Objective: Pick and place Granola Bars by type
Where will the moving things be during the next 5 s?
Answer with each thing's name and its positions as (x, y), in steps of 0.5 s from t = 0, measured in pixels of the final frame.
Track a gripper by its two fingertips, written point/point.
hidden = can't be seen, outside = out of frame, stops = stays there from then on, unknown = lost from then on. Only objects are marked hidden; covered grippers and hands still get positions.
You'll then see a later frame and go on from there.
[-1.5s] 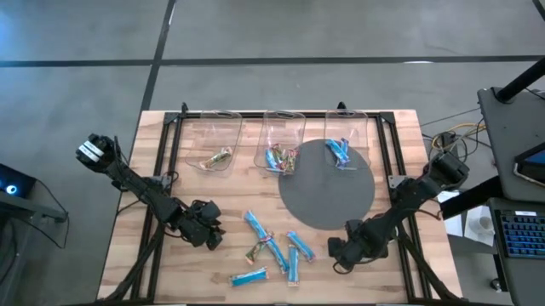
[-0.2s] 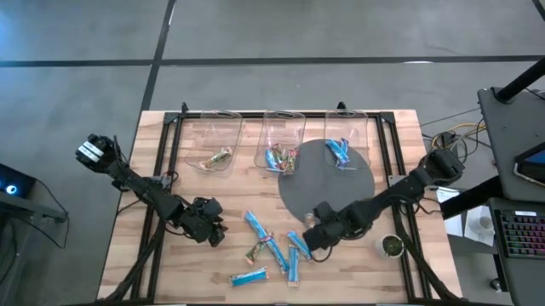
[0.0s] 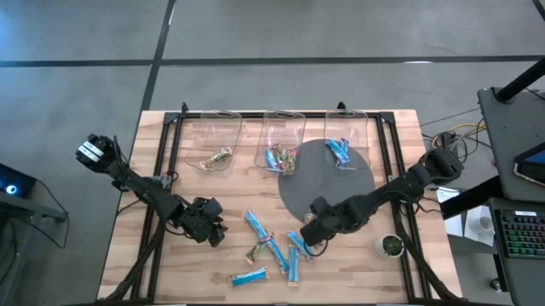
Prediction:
gold-green granola bar: (309, 222) (302, 227) (296, 232) (291, 236) (289, 236) (291, 236) (291, 231) (275, 217) (267, 211) stops
robot's left gripper: (224, 222)/(228, 229) (225, 221)/(229, 228) (225, 221)/(229, 228) (225, 221)/(229, 228) (226, 221)/(230, 227) (226, 221)/(230, 227) (234, 222)/(238, 228) (244, 198)/(246, 201) (253, 198)/(255, 201) (262, 207)/(265, 210) (263, 210)/(265, 213)
robot's right gripper: (311, 229)/(314, 227) (312, 234)/(319, 229) (309, 238)/(317, 231) (296, 240)/(299, 233) (300, 239)/(307, 230) (302, 246)/(309, 235) (301, 241)/(304, 237) (282, 222)/(283, 221) (274, 213)/(275, 212) stops

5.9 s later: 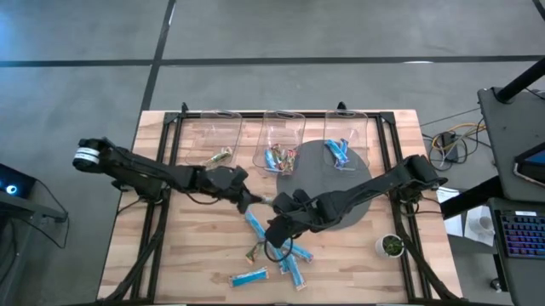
gold-green granola bar: (262, 200) (242, 179) (222, 159) (209, 147) stops
blue granola bar: (297, 249) (297, 249) (297, 249) (297, 249) (297, 249) (297, 249) (297, 249) (295, 246) (292, 218) (287, 173) (287, 151)
robot's left gripper: (261, 197)/(262, 198) (218, 134)/(220, 135) (207, 127)/(210, 129) (210, 123)/(215, 126) (229, 147)/(233, 152) (238, 187)/(241, 192) (239, 199)/(242, 205) (239, 199)/(242, 205) (239, 198)/(242, 204) stops
robot's right gripper: (269, 220)/(275, 212) (273, 205)/(282, 195) (274, 207)/(283, 198) (280, 213)/(289, 204) (287, 217)/(294, 208) (294, 241)/(300, 231) (301, 263)/(306, 253) (300, 257)/(305, 250) (296, 241)/(297, 240) (287, 173)/(289, 172) (282, 151)/(287, 150)

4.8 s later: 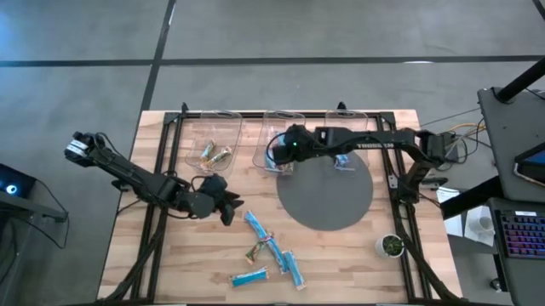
robot's left gripper: (240, 196)/(243, 200) (239, 192)/(243, 197) (236, 194)/(240, 198) (239, 202)/(242, 208) (248, 212)/(247, 220) (252, 220)/(251, 228) (256, 223)/(253, 230) (263, 206)/(263, 214) (259, 206)/(258, 217) (257, 215)/(253, 225) (256, 216)/(252, 226)
robot's right gripper: (283, 157)/(286, 157) (279, 155)/(286, 151) (281, 194)/(286, 189) (287, 219)/(293, 215) (295, 240)/(301, 236) (298, 243)/(303, 239) (301, 249)/(306, 244) (304, 249)/(309, 245) (306, 247)/(311, 243) stops

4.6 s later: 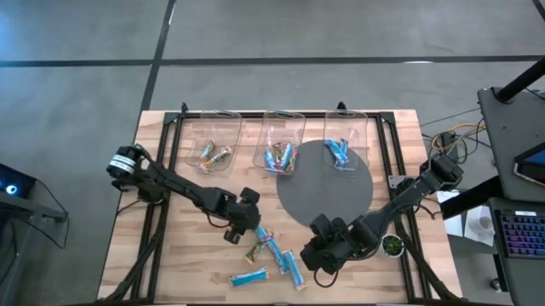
blue granola bar: (256, 226) (261, 215) (265, 204) (276, 159) (281, 138) (279, 141) (276, 145) stops
robot's left gripper: (257, 216)/(252, 226) (255, 217)/(252, 226) (257, 214)/(257, 218) (279, 155)/(281, 155) (278, 145)/(280, 145) (277, 144)/(283, 144) (273, 183)/(275, 189) (256, 206)/(258, 217) (247, 222)/(248, 233) (237, 214)/(238, 224) (237, 213)/(239, 222)
robot's right gripper: (306, 246)/(311, 241) (307, 245)/(312, 240) (306, 241)/(311, 237) (304, 224)/(309, 221) (306, 222)/(310, 218) (307, 217)/(312, 213) (307, 220)/(312, 217) (301, 250)/(305, 248) (290, 276)/(297, 271) (289, 282)/(303, 274) (294, 275)/(307, 266)

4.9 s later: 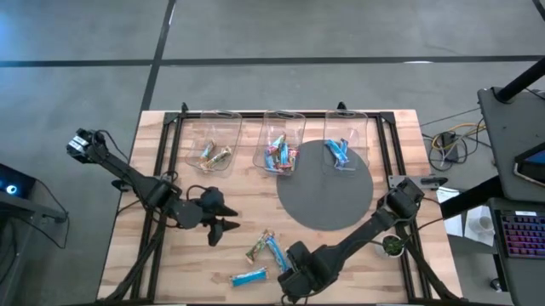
blue granola bar: hidden (293, 269) (292, 268) (287, 260) (274, 233) (266, 213) (264, 206) (265, 205) hidden hidden hidden
robot's left gripper: (237, 214)/(239, 223) (238, 212)/(240, 221) (234, 208)/(237, 217) (222, 187)/(227, 194) (224, 196)/(227, 202) (233, 193)/(237, 198) (248, 188)/(253, 191) (260, 191)/(264, 193) stops
robot's right gripper: (294, 274)/(307, 265) (298, 272)/(309, 264) (296, 273)/(304, 267) (294, 264)/(295, 263) (279, 234)/(279, 233) (269, 215)/(269, 214) (267, 209)/(268, 208) (270, 206)/(270, 204) (270, 202)/(271, 201) (267, 200)/(268, 198) (267, 198)/(267, 196)

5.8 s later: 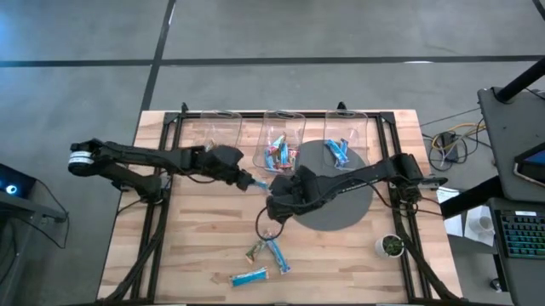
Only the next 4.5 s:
blue granola bar: (255, 182) (230, 151) (215, 132) hidden hidden (215, 150) stops
robot's left gripper: (253, 179)/(254, 179) (210, 127)/(212, 128) (211, 125)/(214, 126) (215, 132)/(222, 134) (230, 153)/(235, 157) (236, 188)/(240, 192) (241, 206)/(245, 211) (242, 211)/(246, 216) (240, 217)/(243, 223) (240, 218)/(243, 223)
robot's right gripper: (280, 196)/(285, 188) (286, 190)/(295, 179) (286, 192)/(294, 181) (287, 192)/(295, 182) (288, 197)/(295, 187) (285, 214)/(292, 205) (285, 231)/(293, 222) (284, 252)/(294, 245) (282, 258)/(291, 251) (277, 261)/(287, 254)

